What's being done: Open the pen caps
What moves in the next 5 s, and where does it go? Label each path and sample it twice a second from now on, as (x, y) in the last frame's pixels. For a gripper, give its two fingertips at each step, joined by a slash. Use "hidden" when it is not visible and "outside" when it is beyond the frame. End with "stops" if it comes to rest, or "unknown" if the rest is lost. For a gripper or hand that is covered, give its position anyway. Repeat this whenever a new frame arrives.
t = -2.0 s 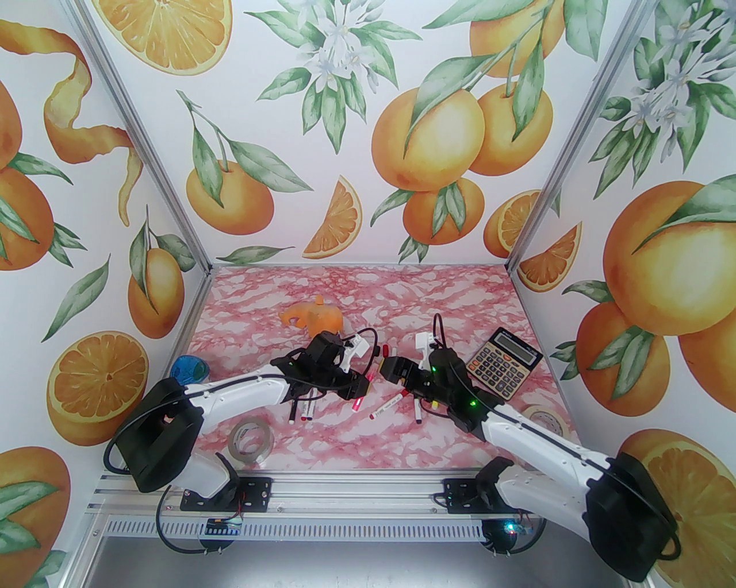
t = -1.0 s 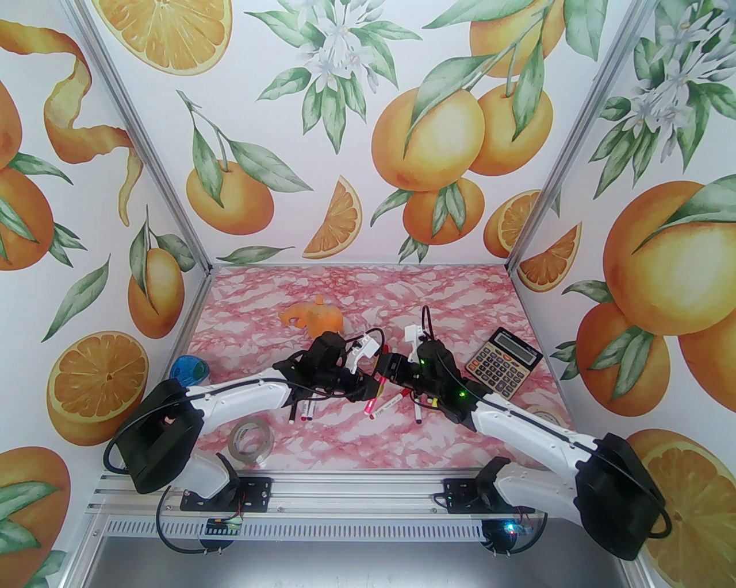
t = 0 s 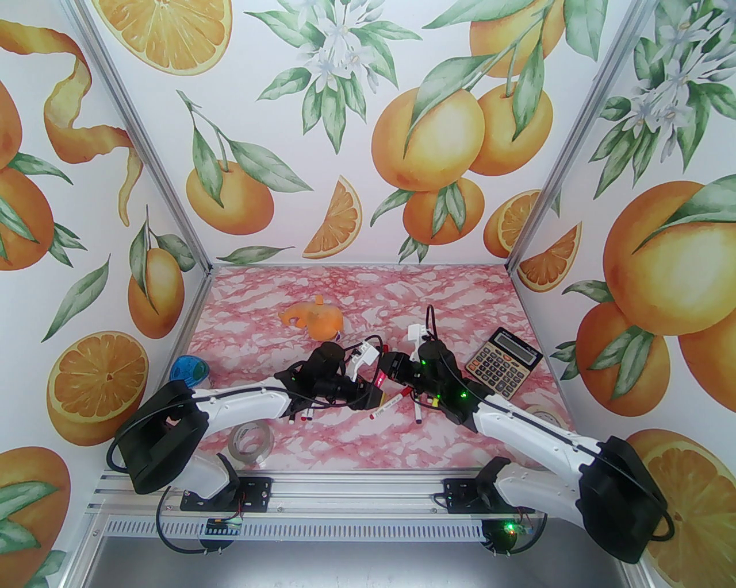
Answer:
pink highlighter: (376, 394) (376, 394) (377, 395) (379, 394) (382, 393) (393, 391) (393, 398) (390, 408) (372, 392) (352, 371) (348, 372)
translucent pink highlighter cap: (385, 373) (386, 374) (386, 374) (388, 374) (391, 372) (404, 370) hidden hidden hidden hidden hidden
left gripper: (379, 397)/(376, 402) (380, 398)/(376, 403) (380, 399)/(377, 404) (381, 399)/(378, 404) (383, 397)/(379, 402) (394, 395)/(391, 400) (394, 405)/(391, 410) (390, 417)/(387, 421) (372, 400)/(368, 404) (356, 381)/(350, 384) (352, 383)/(346, 385)
right gripper: (383, 365)/(382, 370) (383, 366)/(382, 370) (383, 366)/(382, 371) (385, 366)/(383, 371) (389, 365)/(388, 370) (404, 361)/(403, 366) (417, 349)/(415, 354) (429, 335)/(427, 340) (420, 341)/(418, 346) (406, 349)/(405, 355) (400, 348)/(400, 354)

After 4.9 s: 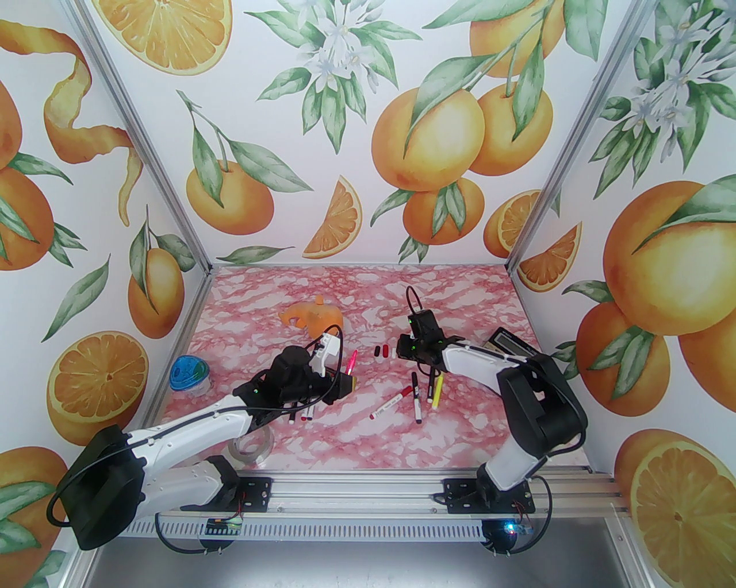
pink highlighter: (347, 372) (348, 373) (349, 374) (348, 376) (339, 389) (330, 396) stops
left gripper: (352, 382)/(346, 385) (352, 384)/(346, 386) (353, 384)/(347, 387) (352, 386)/(346, 388) (342, 400)/(336, 401) (334, 403)/(327, 403) (332, 404)/(325, 404) (332, 405)/(324, 404) (335, 405)/(322, 404) (351, 404)/(339, 408) (376, 402)/(365, 412)
right gripper: (400, 348)/(400, 354) (398, 349)/(398, 355) (396, 347)/(400, 354) (396, 345)/(401, 351) (384, 353)/(385, 364) (378, 380)/(380, 391) (377, 383)/(378, 395) (376, 386)/(377, 397) (377, 386)/(378, 397) (386, 385)/(387, 397) (399, 388)/(400, 401)

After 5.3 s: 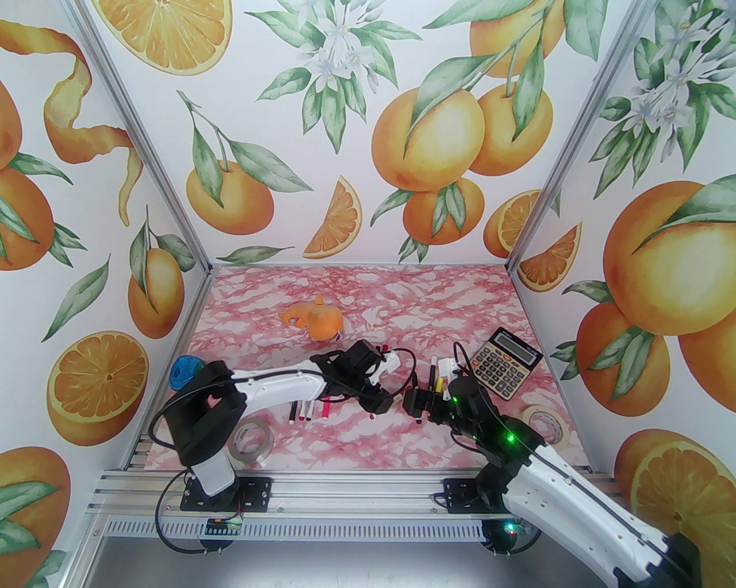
white marker with red end: (389, 404) (389, 404) (389, 404) (387, 401) (380, 397) (375, 395) (378, 397) (386, 401) (392, 403) stops
red marker cap: (406, 392) (406, 392) (406, 392) (405, 389) (396, 382) (388, 376) (388, 377) (395, 379) (400, 381) stops
left gripper: (390, 401)/(379, 411) (398, 403)/(387, 413) (397, 402)/(390, 411) (393, 400)/(388, 405) (384, 396)/(380, 401) (378, 393)/(374, 398) (381, 394)/(378, 399) (389, 398)/(386, 402) (396, 401)/(392, 406) stops
right gripper: (406, 395)/(406, 408) (408, 397)/(408, 410) (408, 397)/(408, 410) (408, 397)/(408, 410) (407, 394)/(407, 407) (402, 386)/(401, 398) (395, 375)/(394, 388) (395, 372)/(394, 383) (395, 369)/(395, 380) (398, 372)/(397, 378) (402, 374)/(401, 379)

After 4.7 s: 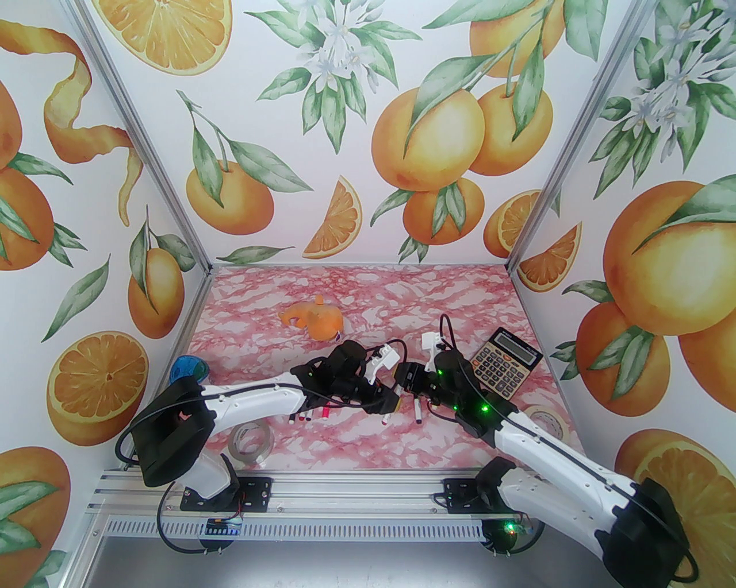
white marker with red end: (393, 403) (398, 404) (403, 404) (407, 403) (407, 412) (390, 415) (367, 384) (357, 383) (358, 386) (362, 390) (364, 394)
red marker cap: (401, 381) (407, 382) (413, 384) (420, 382) hidden hidden hidden hidden hidden hidden (409, 357)
left gripper: (398, 402)/(394, 407) (401, 404)/(398, 408) (405, 405)/(401, 410) (408, 405)/(405, 410) (407, 418)/(403, 423) (394, 419)/(390, 424) (375, 387)/(370, 392) (364, 387)/(360, 392) (364, 391)/(360, 395) (367, 396)/(362, 400) (369, 399)/(364, 403)
right gripper: (399, 373)/(398, 378) (404, 374)/(403, 379) (409, 376)/(408, 380) (420, 371)/(417, 376) (440, 354)/(438, 358) (442, 345)/(439, 349) (422, 357)/(421, 363) (409, 352)/(409, 358) (406, 351)/(406, 356) stops

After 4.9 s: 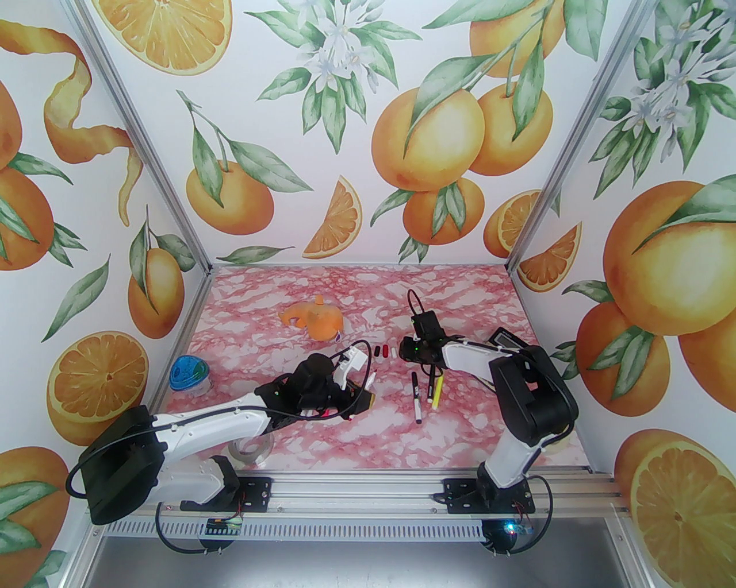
white marker with red end: (365, 394) (363, 392) (358, 394) (351, 397) (343, 401) stops
left gripper: (369, 400)/(365, 403) (367, 398)/(363, 401) (363, 399)/(358, 401) (355, 402)/(349, 403) (348, 405)/(341, 404) (345, 407)/(338, 406) (347, 407)/(336, 406) (359, 400)/(345, 399) (397, 397)/(383, 397) (422, 398)/(409, 398) (421, 400)/(411, 400)
right gripper: (405, 349)/(406, 355) (402, 345)/(408, 352) (399, 352)/(405, 360) (396, 367)/(400, 377) (394, 382)/(395, 394) (393, 385)/(394, 398) (393, 386)/(394, 398) (399, 385)/(400, 398) (417, 383)/(417, 397) (430, 385)/(428, 399) (436, 385)/(433, 399)

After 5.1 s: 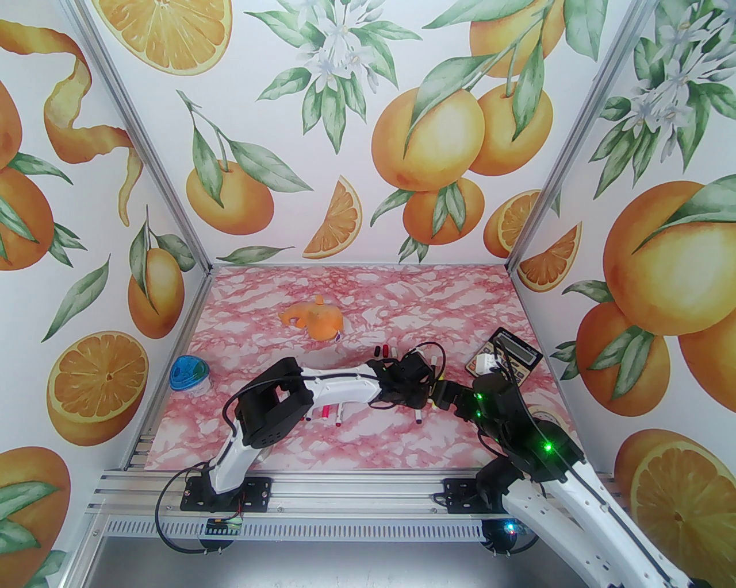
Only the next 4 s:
white marker with black cap: (416, 397) (405, 397) (387, 394) (385, 390) (374, 376) (383, 391) (389, 394) stops
left gripper: (421, 401)/(412, 401) (408, 403)/(401, 402) (390, 400)/(384, 403) (387, 396)/(382, 399) (374, 382)/(370, 386) (383, 396)/(379, 401) (389, 400)/(385, 404) stops
right gripper: (438, 385)/(435, 400) (436, 383)/(432, 398) (435, 382)/(431, 397) (431, 382)/(428, 397) (409, 376)/(407, 390) (395, 362)/(394, 376) stops

